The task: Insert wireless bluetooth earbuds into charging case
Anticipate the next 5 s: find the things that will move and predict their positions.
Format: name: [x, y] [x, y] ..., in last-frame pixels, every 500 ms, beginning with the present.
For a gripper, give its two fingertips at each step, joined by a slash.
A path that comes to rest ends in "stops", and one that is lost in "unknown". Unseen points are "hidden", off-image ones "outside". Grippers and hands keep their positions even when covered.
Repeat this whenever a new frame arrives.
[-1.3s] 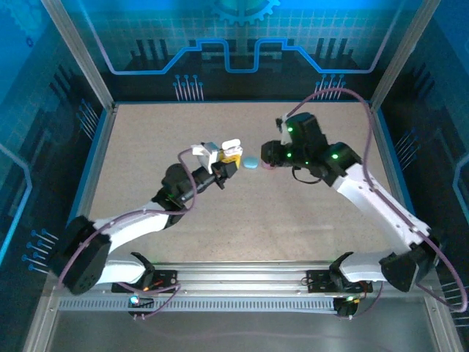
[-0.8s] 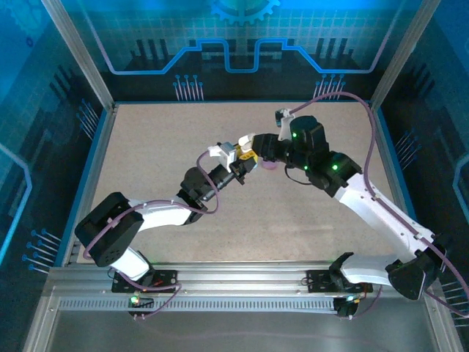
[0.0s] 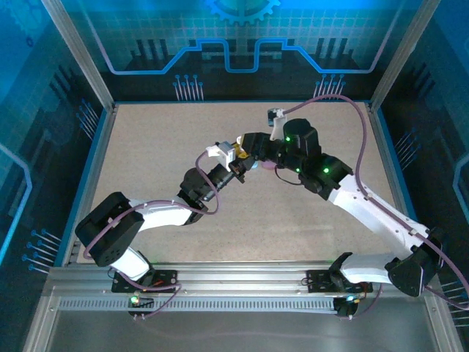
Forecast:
white earbud charging case: [247, 142] [247, 141] [247, 140] [247, 141] [248, 142] [251, 143] [255, 149] [259, 153] [258, 154] [258, 158] [256, 173]
robot's left gripper: [250, 142]/[254, 145] [249, 141]/[254, 145] [249, 141]/[254, 144] [250, 141]/[254, 145] [251, 142]/[256, 146] [252, 143]/[257, 147] [255, 146]/[260, 150] [263, 155]/[266, 160] [261, 154]/[264, 158] [259, 153]/[263, 157] [257, 168]/[261, 171]
robot's right gripper: [245, 134]/[250, 135] [242, 136]/[249, 137] [243, 138]/[252, 138] [247, 129]/[259, 128] [248, 141]/[250, 140] [248, 142]/[251, 141] [259, 130]/[269, 129] [260, 128]/[271, 128] [257, 138]/[265, 138] [260, 146]/[268, 146] [288, 151]/[299, 155]

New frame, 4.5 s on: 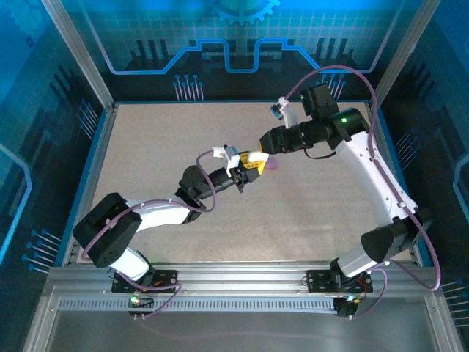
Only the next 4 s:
white earbud charging case: [258, 157] [256, 172] [251, 183] [247, 188] stops
robot's left gripper: [260, 154]/[263, 158] [259, 161]/[262, 165] [252, 187]/[256, 188] [241, 193]/[247, 193] [233, 189]/[245, 189] [183, 167]/[206, 166] [146, 168]/[172, 164] [148, 166]/[173, 165] [145, 162]/[170, 160]
robot's right gripper: [260, 145]/[268, 144] [284, 147]/[294, 149] [288, 172]/[298, 176] [294, 174]/[304, 179] [308, 168]/[322, 173] [309, 168]/[326, 169] [304, 170]/[326, 167] [303, 165]/[328, 163] [303, 165]/[328, 162]

